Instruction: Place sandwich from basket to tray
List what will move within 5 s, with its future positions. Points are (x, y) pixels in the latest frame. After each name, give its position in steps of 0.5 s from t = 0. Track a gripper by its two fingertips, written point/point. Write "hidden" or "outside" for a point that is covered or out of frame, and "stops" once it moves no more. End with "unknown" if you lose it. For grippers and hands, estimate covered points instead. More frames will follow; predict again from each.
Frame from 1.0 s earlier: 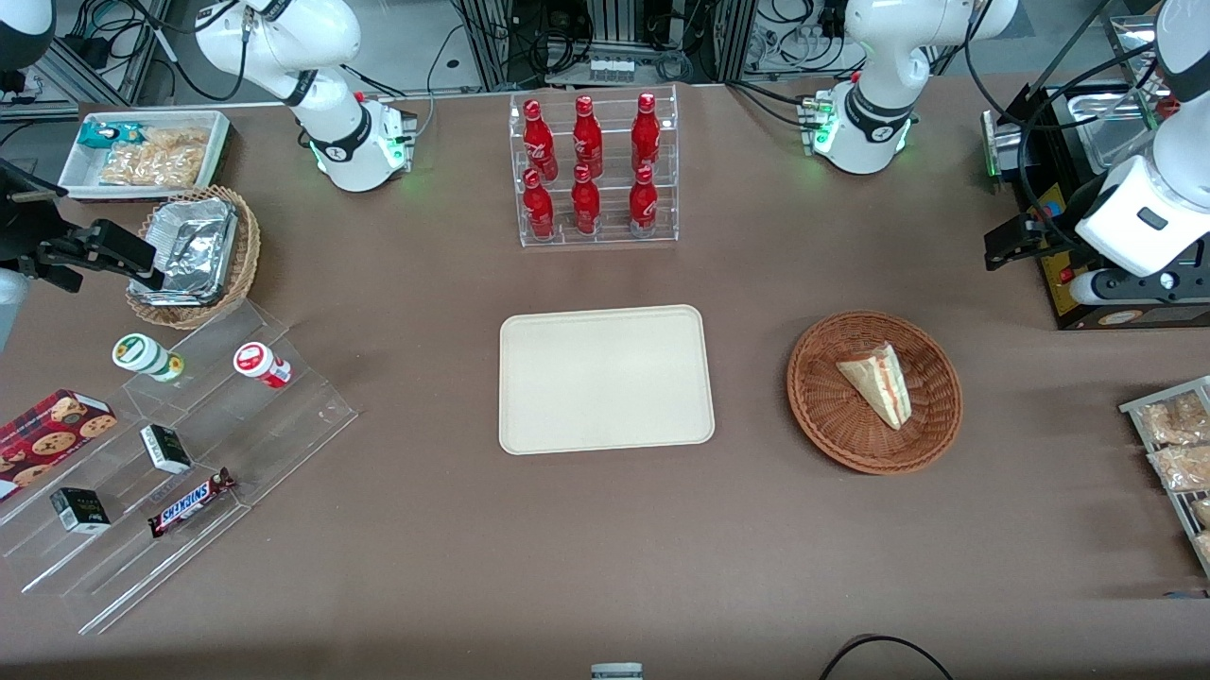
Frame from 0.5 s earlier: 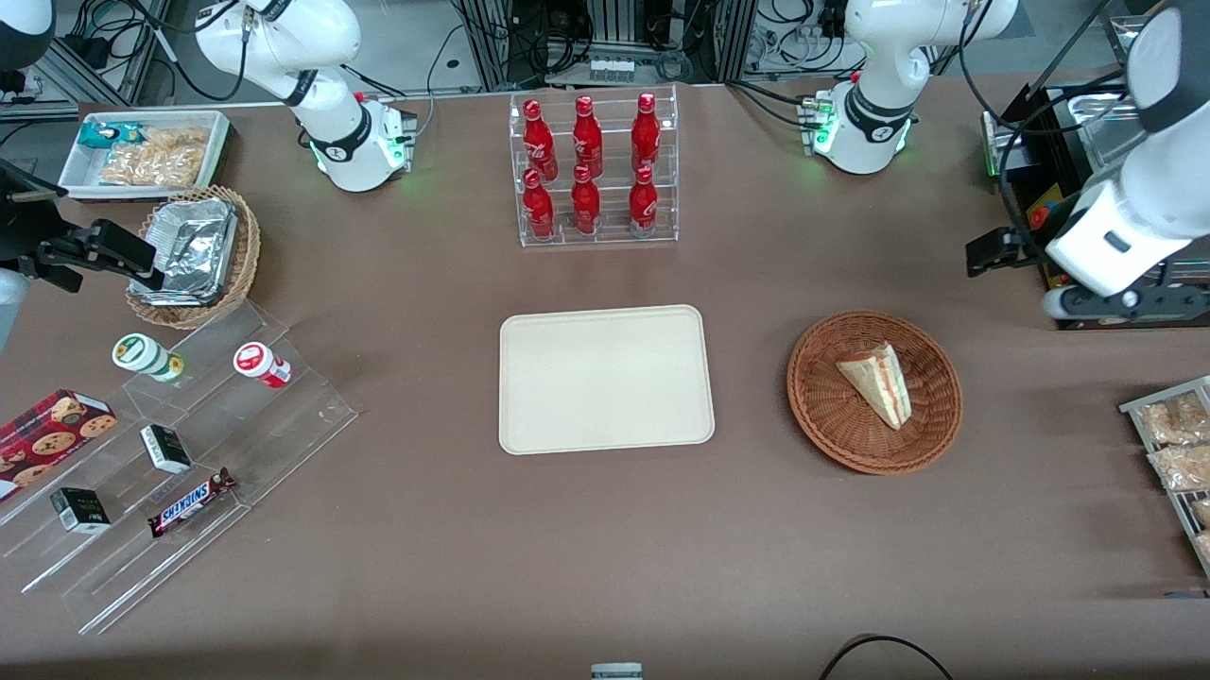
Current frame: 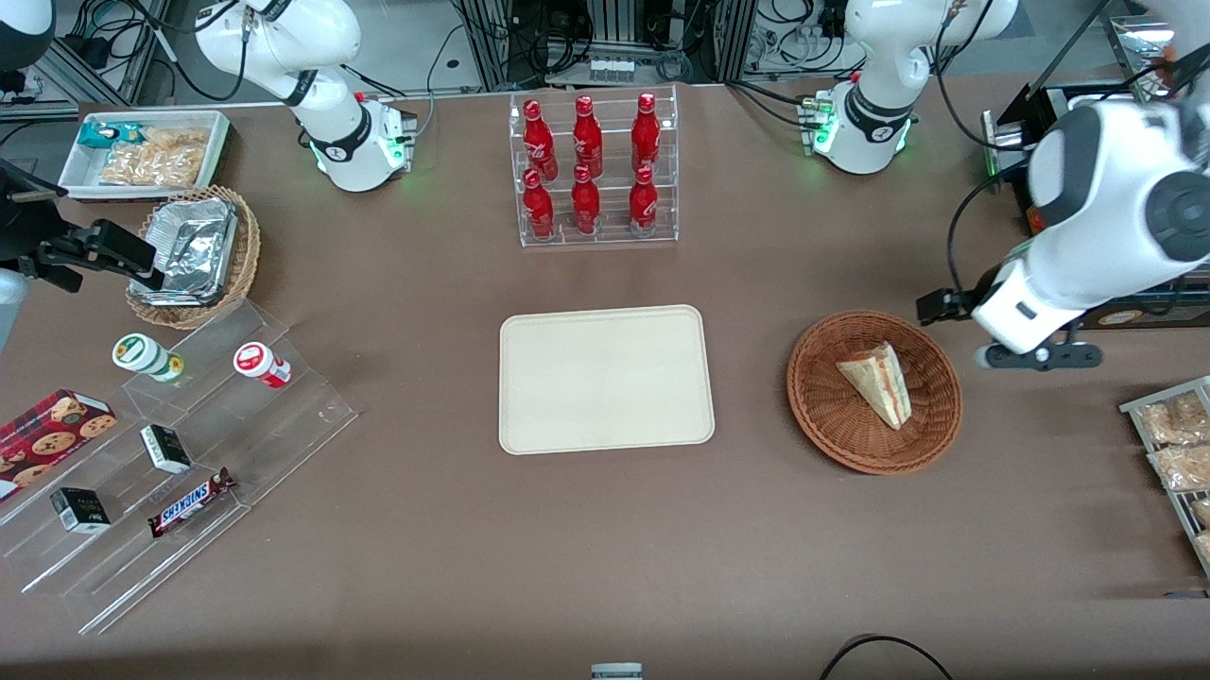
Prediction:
wrapped triangular sandwich: (877, 383) (877, 383) (877, 383) (877, 383) (877, 383) (868, 383) (807, 384) (710, 387) (639, 383) (607, 380) (601, 374)
gripper: (927, 318)/(991, 317) (890, 347)/(945, 340) (864, 369)/(906, 341) (859, 372)/(899, 344) (859, 376)/(884, 358) (873, 361)/(882, 356) (805, 352)/(813, 351) (705, 359)/(713, 359) (630, 359)/(638, 358) (602, 355)/(610, 354) (582, 352)/(614, 349)

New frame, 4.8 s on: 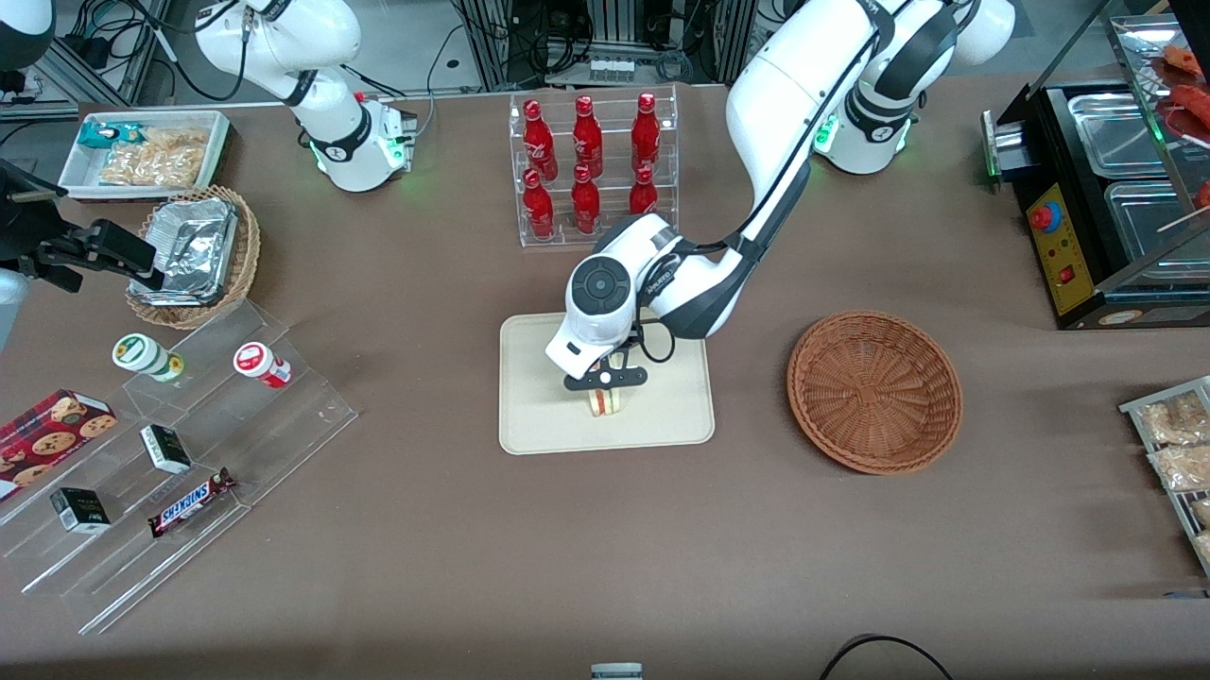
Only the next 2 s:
gripper: (592, 351)/(610, 349) (571, 348)/(624, 343) (650, 372)/(705, 360) (739, 373)/(797, 364) (825, 337)/(889, 331)

